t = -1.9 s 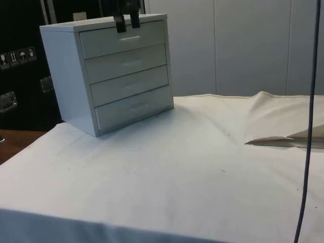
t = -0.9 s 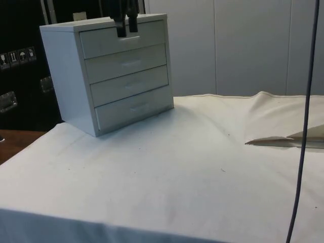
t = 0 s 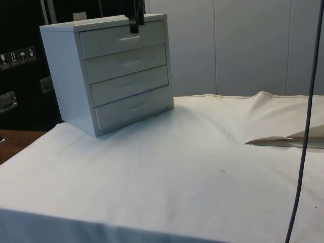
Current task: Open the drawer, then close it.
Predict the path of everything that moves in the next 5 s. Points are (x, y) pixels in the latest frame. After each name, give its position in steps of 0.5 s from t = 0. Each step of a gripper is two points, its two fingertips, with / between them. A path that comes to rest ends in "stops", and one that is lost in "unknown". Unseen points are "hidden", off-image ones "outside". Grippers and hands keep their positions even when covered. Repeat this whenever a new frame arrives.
black two-finger gripper: (135, 32)/(141, 24) (134, 32)/(137, 24) (133, 32)/(133, 23) (137, 31)/(135, 22) (142, 32)/(137, 23) (146, 33)/(137, 24) (149, 35)/(137, 25) (149, 37)/(136, 26) (146, 39)/(133, 28) (143, 44)/(129, 31) (142, 48)/(128, 35)

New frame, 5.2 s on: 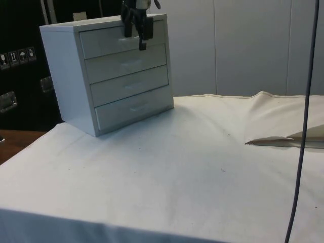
light gray drawer with handle: (124, 38) (124, 38) (124, 38) (124, 39) (125, 40) (126, 39) (129, 37) (132, 40) (137, 42) (140, 43) (141, 44)
black two-finger gripper: (142, 50)/(128, 36) (143, 51)/(129, 38) (143, 55)/(129, 41) (139, 52)/(129, 43) (135, 49)/(130, 44) (134, 45)/(132, 43) (139, 42)/(137, 39) (148, 45)/(145, 43) (157, 48)/(155, 45) (162, 49)/(160, 46) (165, 50)/(163, 47)

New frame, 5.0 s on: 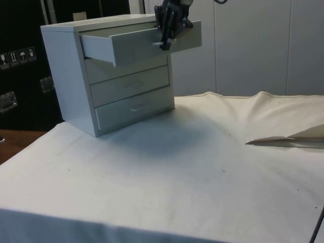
light gray drawer with handle: (141, 44) (142, 44) (142, 45) (142, 45) (141, 45) (141, 45) (141, 46) (141, 47) (141, 49) (141, 52) (141, 53)
black two-finger gripper: (165, 50)/(163, 47) (165, 50)/(163, 47) (165, 52)/(163, 49) (165, 51)/(162, 49) (164, 51)/(162, 48) (164, 51)/(162, 48) (166, 51)/(161, 46) (168, 52)/(160, 44) (176, 56)/(157, 37) (187, 59)/(164, 36) (192, 62)/(168, 39)

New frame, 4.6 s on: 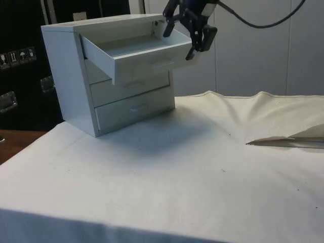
black two-finger gripper: (189, 59)/(166, 36) (192, 62)/(169, 39) (194, 67)/(170, 44) (195, 73)/(171, 51) (195, 80)/(170, 60) (197, 82)/(172, 62) (198, 82)/(176, 65) (192, 80)/(181, 71) (184, 75)/(182, 73) (178, 70)/(176, 69) (173, 65)/(171, 63)

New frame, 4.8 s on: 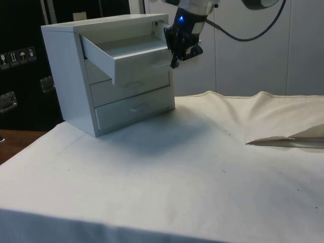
light gray drawer with handle: (141, 53) (140, 52) (140, 51) (138, 49) (137, 47) (134, 44) (132, 42) (131, 41) (129, 40) (127, 39) (126, 39)
black two-finger gripper: (175, 67)/(173, 66) (170, 62)/(168, 60) (166, 56)/(164, 54) (162, 48)/(160, 46) (158, 43)/(156, 41) (154, 39)/(152, 37) (150, 37)/(148, 35) (145, 36)/(143, 34) (141, 36)/(139, 34) (137, 37)/(135, 35) (134, 37)/(132, 35)

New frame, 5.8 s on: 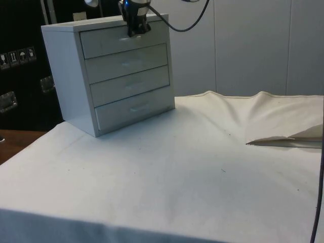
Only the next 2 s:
black two-finger gripper: (131, 36)/(130, 34) (131, 36)/(129, 34) (131, 36)/(129, 34) (138, 34)/(136, 32) (144, 32)/(142, 30)

